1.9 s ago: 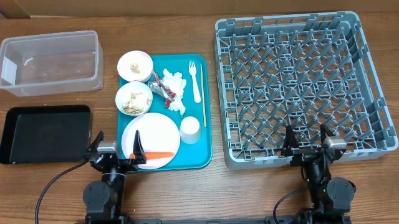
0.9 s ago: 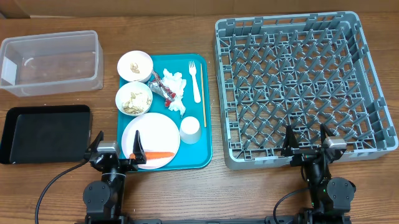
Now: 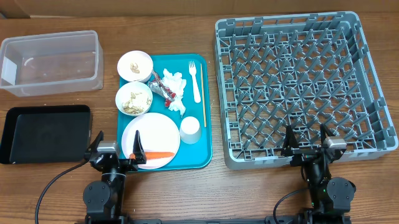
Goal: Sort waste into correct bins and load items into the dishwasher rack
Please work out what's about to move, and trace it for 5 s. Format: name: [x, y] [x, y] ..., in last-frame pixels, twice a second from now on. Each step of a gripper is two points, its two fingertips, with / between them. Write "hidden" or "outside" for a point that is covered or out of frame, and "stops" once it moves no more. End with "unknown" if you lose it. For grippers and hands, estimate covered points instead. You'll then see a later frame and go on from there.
robot's left gripper: [103, 132]/[136, 131] [103, 132]/[136, 131] [103, 132]/[136, 131] [103, 132]/[136, 131] [104, 132]/[137, 131] [134, 130]/[156, 136] [123, 132]/[151, 132] [128, 122]/[153, 112] [123, 140]/[144, 116] [136, 165]/[151, 135] [142, 170]/[153, 140]

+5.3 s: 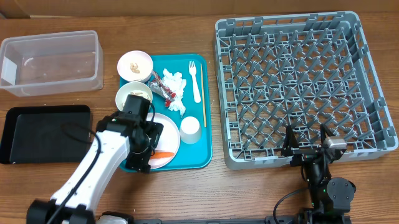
white cup: [190, 130] [192, 130] [194, 129] [195, 128] [195, 127] [195, 125] stops
robot's left gripper: [148, 165]/[158, 136] [147, 168]/[156, 140] [148, 163]/[156, 135] [143, 171]/[153, 144] [140, 168]/[151, 140] [145, 161]/[154, 134] [143, 160]/[153, 134] [154, 154]/[168, 128] [157, 159]/[170, 134] [154, 160]/[166, 135] [155, 158]/[166, 135]

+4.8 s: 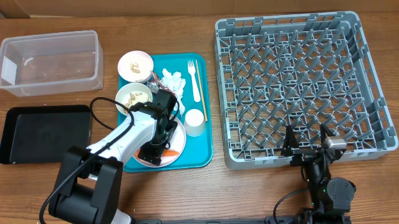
orange carrot: [156, 153] [156, 150] [154, 149] [139, 146] [105, 138] [71, 132] [43, 136] [52, 143] [51, 147] [51, 151] [51, 154]
robot's left gripper: [155, 160]/[167, 134] [153, 157]/[161, 142] [149, 154]/[153, 146] [147, 154]/[150, 149] [129, 141]/[132, 135] [62, 136]/[63, 130] [35, 144]/[37, 130] [41, 145]/[47, 119] [65, 113]/[83, 84] [137, 103]/[167, 94] [135, 102]/[164, 99]

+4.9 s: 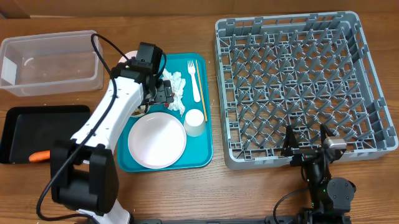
white bowl: [133, 100] [133, 100] [133, 100] [133, 100] [133, 101] [133, 99] [110, 90] [73, 101] [55, 114] [50, 119] [45, 121]
robot's left gripper: [135, 101]/[164, 96] [130, 101]/[158, 99] [138, 98]/[163, 100] [143, 102]/[157, 104] [148, 103]/[151, 103] [149, 103]/[149, 103] [138, 82]/[139, 82] [79, 86]/[79, 86] [56, 103]/[56, 103] [46, 111]/[46, 111] [37, 116]/[37, 116]

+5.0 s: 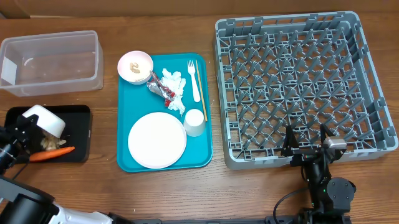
white bowl: [45, 121] [41, 116] [41, 116] [46, 118] [97, 98] [123, 98] [131, 99] [132, 100] stops
robot's left gripper: [37, 116]/[37, 116] [31, 114]/[31, 114] [31, 114]/[31, 114] [38, 114]/[38, 114] [107, 91]/[107, 91] [146, 90]/[146, 90] [145, 92]/[145, 92] [146, 97]/[148, 96] [139, 91]/[150, 89] [130, 62]/[148, 61] [135, 63]/[151, 61]

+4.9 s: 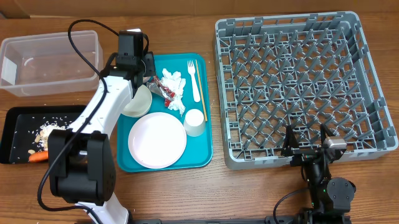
robot's left gripper: [133, 62]/[149, 60] [134, 68]/[148, 66] [132, 78]/[148, 80] [135, 75]/[151, 80] [137, 76]/[152, 82] [137, 71]/[153, 78] [139, 69]/[153, 75] [142, 70]/[156, 76] [144, 71]/[154, 75] stops

